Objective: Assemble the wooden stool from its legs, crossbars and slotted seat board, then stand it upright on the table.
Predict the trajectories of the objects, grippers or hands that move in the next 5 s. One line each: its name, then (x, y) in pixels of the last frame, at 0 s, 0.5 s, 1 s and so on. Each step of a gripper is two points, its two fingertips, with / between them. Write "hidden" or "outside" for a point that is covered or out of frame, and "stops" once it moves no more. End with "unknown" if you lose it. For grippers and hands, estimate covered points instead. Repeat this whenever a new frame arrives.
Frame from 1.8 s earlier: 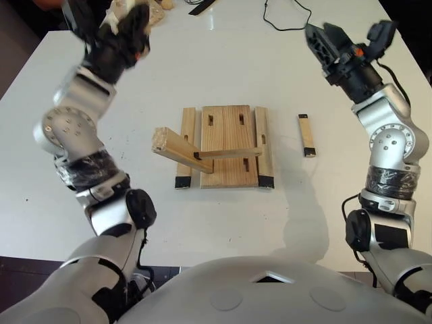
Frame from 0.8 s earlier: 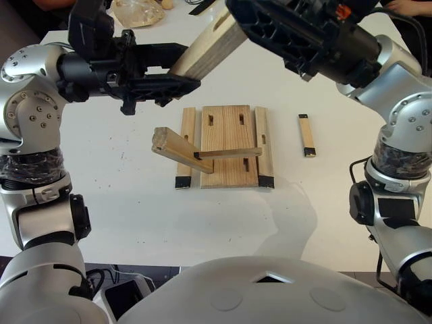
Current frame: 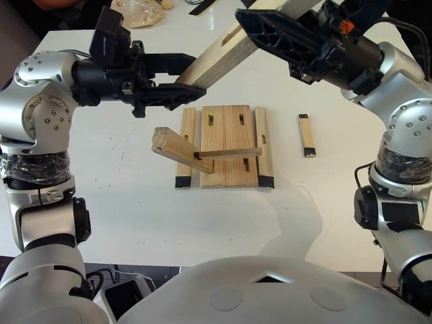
slotted wooden seat board: (229, 146) (229, 146) (227, 146) (226, 145) (227, 143) (231, 135) (233, 129) (235, 125) stops
wooden stool leg: (182, 151) (182, 151) (179, 150) (177, 148) (180, 145) (186, 133) (191, 121) (193, 115) (193, 115) (192, 116) (189, 113)
wooden stool leg: (239, 40) (297, 28) (291, 90) (285, 138) (282, 135) (278, 129) (273, 124) (274, 121) (275, 120) (277, 121) (274, 118)
thin wooden crossbar: (227, 154) (227, 154) (225, 154) (224, 153) (227, 149) (231, 138) (231, 126) stops
left gripper: (197, 59)/(207, 92) (138, 61)/(157, 74) (121, 88)/(132, 93) (108, 112)/(112, 110) (110, 120)/(113, 118) (61, 50)/(65, 48) (159, 6)/(192, 21) (194, 0)/(236, 19) (213, 39)/(240, 50) (235, 89)/(243, 89) (240, 106)/(243, 105)
right gripper: (236, 11)/(259, 0) (275, 25)/(288, 10) (269, 95)/(275, 76) (264, 150)/(265, 129) (262, 147)/(263, 126) (257, 140)/(261, 119) (253, 135)/(258, 114) (254, 131)/(258, 112) (256, 131)/(259, 112) (258, 133)/(260, 113) (255, 130)/(256, 111)

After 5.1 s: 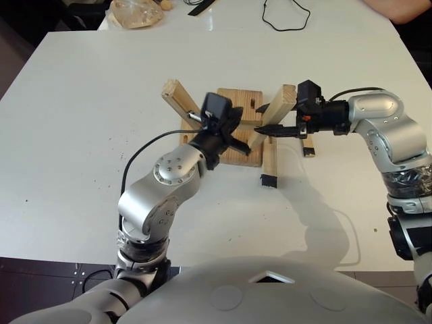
wooden stool leg: (188, 113) (196, 114) (202, 119) (208, 122) (214, 119) (208, 116) (203, 114) (204, 112) (200, 113) (195, 114) (191, 112)
wooden stool leg: (273, 117) (277, 119) (283, 120) (288, 121) (291, 113) (284, 111) (279, 114) (281, 111) (277, 111) (273, 112) (271, 112)
wooden stool leg: (270, 146) (271, 146) (277, 148) (282, 148) (284, 148) stops
thin wooden crossbar: (231, 123) (237, 125) (242, 128) (247, 130) (251, 125) (245, 122) (240, 123) (241, 120) (238, 120) (234, 122) (231, 121)
left gripper: (240, 107)/(243, 107) (59, 2)/(65, 0) (144, 70)/(148, 71) (191, 112)/(194, 114) (169, 103)/(172, 104) (168, 96)/(171, 96) (146, 100)/(149, 100) (160, 98)/(163, 97) (160, 47)/(165, 47) (148, 0)/(154, 0) (182, 0)/(189, 0)
right gripper: (254, 129)/(255, 111) (259, 132)/(261, 113) (263, 136)/(263, 117) (274, 137)/(275, 111) (295, 123)/(302, 104) (296, 108)/(303, 102) (320, 98)/(323, 97) (310, 101)/(313, 99) (296, 59)/(300, 57) (299, 12)/(304, 9) (283, 10)/(288, 7)

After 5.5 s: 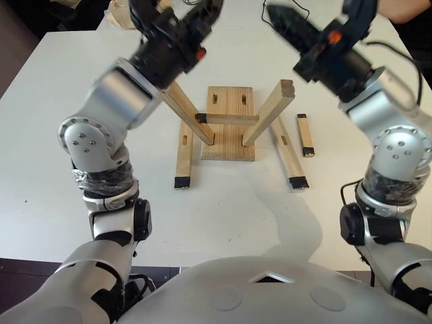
slotted wooden seat board: (229, 123) (229, 123) (229, 123) (230, 122) (231, 120) (231, 120) (231, 120) (232, 120) (231, 119) (229, 117) (227, 114)
wooden stool leg: (186, 111) (186, 111) (186, 111) (189, 108) (192, 106) (194, 107) (196, 108) (196, 108) (196, 107) (196, 105) (196, 102)
wooden stool leg: (269, 112) (269, 112) (269, 112) (269, 110) (269, 108) (269, 108) (271, 106) (272, 105) (271, 104) (269, 99) (267, 94)
thin wooden crossbar: (227, 119) (227, 119) (227, 119) (229, 118) (230, 116) (231, 117) (233, 116) (234, 115) (233, 114) (232, 111) (231, 106)
left gripper: (216, 0)/(223, 0) (106, 3)/(113, 6) (161, 80)/(165, 82) (134, 66)/(138, 67) (106, 52)/(111, 52) (172, 26)/(177, 27) outside outside outside outside outside
right gripper: (267, 7)/(272, 5) (314, 17)/(319, 15) (321, 78)/(325, 77) (315, 43)/(320, 42) (310, 7)/(315, 7) (261, 33)/(265, 30) outside outside outside outside outside

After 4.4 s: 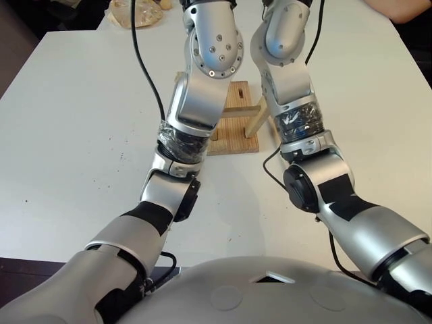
slotted wooden seat board: (229, 117) (227, 114) (227, 113) (227, 113) (227, 113) (227, 113) (225, 115) (227, 122) (229, 128) (232, 130) (233, 128)
wooden stool leg: (196, 106) (196, 102) (196, 101) (196, 101) (196, 101) (196, 101) (186, 101) (181, 97) (177, 93) (183, 81) (194, 66)
wooden stool leg: (269, 101) (267, 94) (268, 92) (268, 92) (268, 92) (268, 92) (260, 101) (244, 112) (228, 124) (207, 122) (185, 111)
wooden stool leg: hidden hidden hidden hidden (186, 148) (186, 148) (186, 148) (181, 144) (176, 139) (172, 140) (169, 142)
wooden stool leg: (287, 148) (287, 148) (287, 148) (287, 148) (287, 148) (287, 148) (287, 148) (288, 150) (289, 152) (290, 154) (292, 157)
thin wooden crossbar: (232, 112) (231, 107) (231, 105) (231, 105) (231, 105) (231, 105) (223, 109) (213, 112) (203, 114) (198, 105) (195, 93)
left gripper: outside outside outside outside (99, 14)/(103, 13) (161, 75)/(164, 74) (182, 113)/(184, 114) (188, 136)/(190, 137) (194, 158)/(196, 160) (192, 156)/(194, 158) (185, 139)/(187, 141)
right gripper: outside outside outside outside (331, 0)/(358, 0) (296, 36)/(324, 24) (259, 80)/(269, 67) (267, 89)/(274, 81) (275, 99)/(279, 95) (278, 116)/(281, 114) (278, 132)/(279, 130)

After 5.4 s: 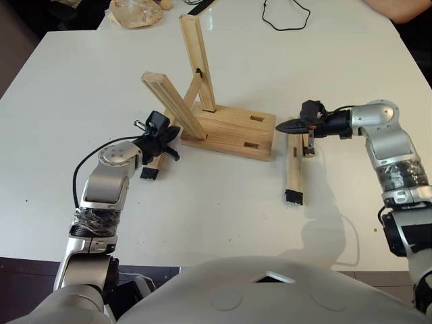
slotted wooden seat board: (229, 131) (234, 131) (237, 131) (238, 129) (237, 132) (233, 140) (231, 143) stops
wooden stool leg: (198, 63) (200, 66) (202, 66) (209, 61) (219, 62) (243, 67) (260, 71) (265, 73) stops
wooden stool leg: (173, 105) (182, 110) (189, 112) (188, 103) (186, 97) (189, 81) (197, 73) stops
wooden stool leg: (295, 160) (295, 160) (295, 160) (295, 160) (295, 160) (293, 163) (292, 167) stops
thin wooden crossbar: (192, 90) (197, 93) (202, 93) (204, 87) (207, 86) (218, 83) (229, 82) stops
left gripper: (178, 126)/(181, 128) (195, 148)/(197, 150) (209, 162)/(211, 164) (213, 150)/(215, 152) (216, 152)/(219, 154) (206, 144)/(208, 146) (202, 138)/(204, 140) (189, 113)/(192, 114) (183, 90)/(186, 91) (202, 90)/(205, 91) (203, 94)/(206, 95)
right gripper: (275, 128)/(277, 126) (267, 116)/(268, 114) (259, 108)/(261, 106) (263, 114)/(265, 111) (273, 118)/(274, 116) (264, 142)/(265, 140) (259, 151)/(260, 149) (294, 126)/(296, 124) (322, 115)/(329, 111) (302, 151)/(319, 145) (304, 149)/(320, 145)

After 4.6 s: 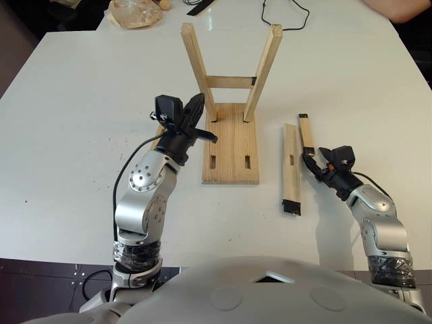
wooden stool leg: (162, 140) (162, 140) (162, 140) (162, 140) (162, 140) (162, 140) (162, 140) (162, 140) (162, 140) (174, 141) (188, 141)
thin wooden crossbar: (306, 135) (308, 134) (313, 131) hidden hidden (264, 20) (254, 39) (234, 51) (155, 95) (148, 126) (173, 113)
left gripper: (202, 93)/(205, 94) (203, 95)/(206, 96) (204, 96)/(207, 97) (171, 36)/(183, 36) (172, 0)/(190, 0) (201, 0)/(217, 0) (216, 0)/(225, 0) (211, 1)/(221, 9) (148, 66)/(157, 75) (148, 107)/(156, 117) (173, 92)/(179, 104)
right gripper: (302, 154)/(319, 148) (304, 147)/(320, 144) (311, 142)/(321, 140) (315, 53)/(322, 53) (306, 18)/(309, 11) (294, 52)/(292, 38) (290, 75)/(286, 60) (285, 77)/(283, 64) (301, 65)/(308, 59) (315, 51)/(327, 50) (314, 45)/(326, 45)

